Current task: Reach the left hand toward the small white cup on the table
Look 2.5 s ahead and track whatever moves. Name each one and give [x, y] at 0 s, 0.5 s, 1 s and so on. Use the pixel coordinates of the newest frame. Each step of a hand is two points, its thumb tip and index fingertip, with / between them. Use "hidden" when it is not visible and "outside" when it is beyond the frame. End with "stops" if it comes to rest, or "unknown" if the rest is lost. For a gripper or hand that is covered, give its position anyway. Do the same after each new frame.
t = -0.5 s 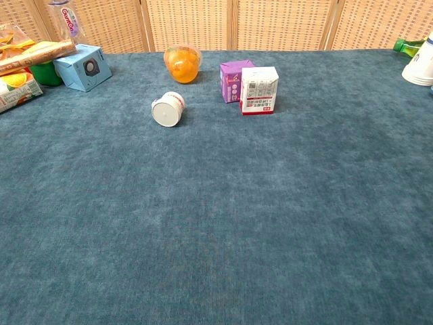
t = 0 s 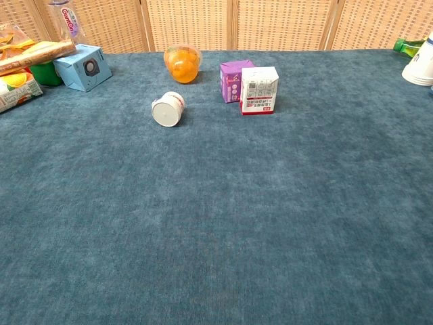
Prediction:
left robot hand: outside [81, 112]/[112, 43] [144, 125]/[170, 66] [157, 131]/[179, 79] [165, 135]/[184, 98] [165, 128]/[179, 97]

